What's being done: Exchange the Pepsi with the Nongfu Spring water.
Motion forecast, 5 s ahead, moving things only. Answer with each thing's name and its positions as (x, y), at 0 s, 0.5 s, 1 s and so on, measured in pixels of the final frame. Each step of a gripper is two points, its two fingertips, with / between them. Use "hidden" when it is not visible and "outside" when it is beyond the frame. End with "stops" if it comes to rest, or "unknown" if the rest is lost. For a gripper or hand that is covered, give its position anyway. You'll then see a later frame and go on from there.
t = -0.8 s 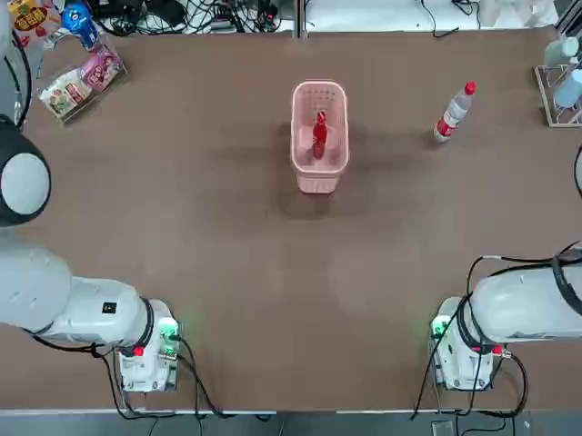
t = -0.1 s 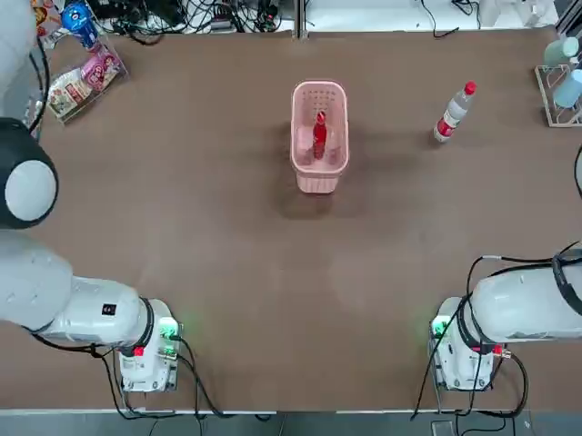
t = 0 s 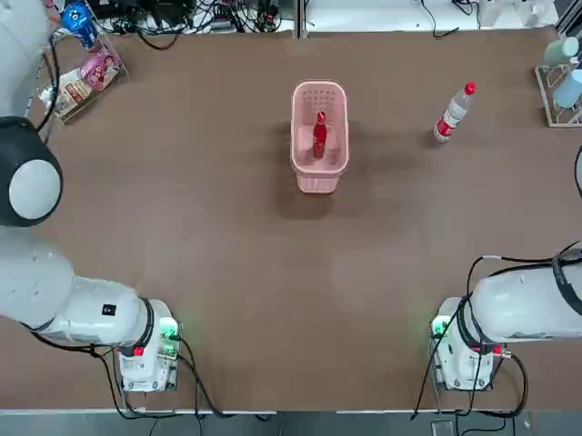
small red cola bottle: (320, 135) (320, 135) (320, 135) (320, 135) (320, 135) (320, 135) (320, 135) (320, 136) (320, 136) (313, 123) (296, 89)
left gripper: outside (239, 68)/(271, 65) (266, 85)/(295, 81) (294, 110)/(319, 107) (304, 115)/(326, 113) (308, 112)/(329, 111) (312, 118)/(331, 117) (315, 120)/(330, 119) (316, 119)/(328, 118) (307, 102)/(319, 101) (287, 65)/(302, 63)
right gripper: outside (476, 42)/(502, 41) (468, 58)/(492, 57) (462, 72)/(485, 72) (461, 81)/(483, 81) (459, 87)/(481, 88) (458, 90)/(479, 91) (458, 93)/(477, 94) (461, 95)/(475, 97) stops

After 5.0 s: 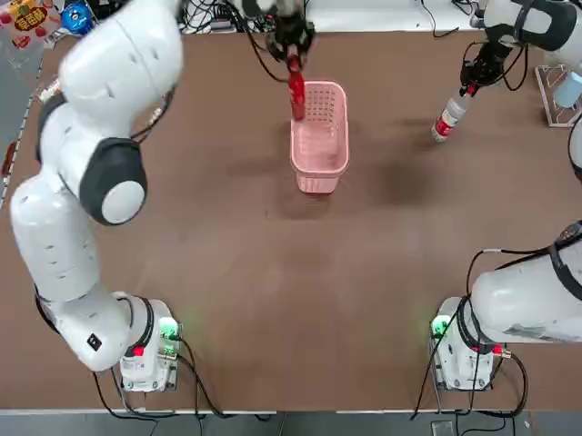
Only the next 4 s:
small red cola bottle: (296, 89) (213, 49) (187, 76) (173, 106) (175, 127) stops
clear water bottle with red cap: (452, 114) (437, 94) (398, 74) (360, 68) (333, 88) (323, 115) (322, 133) stops
left gripper: (287, 65)/(302, 63) (198, 19)/(212, 15) (172, 51)/(185, 48) (159, 86)/(171, 82) (162, 110)/(173, 107) (158, 111)/(171, 109) (150, 101)/(171, 99) (124, 59)/(156, 56) outside
right gripper: (461, 94)/(473, 96) (446, 70)/(458, 73) (405, 44)/(419, 47) (366, 36)/(379, 40) (336, 61)/(349, 64) (323, 93)/(336, 95) (321, 114)/(334, 115) (320, 114)/(334, 115) (318, 112)/(338, 115)

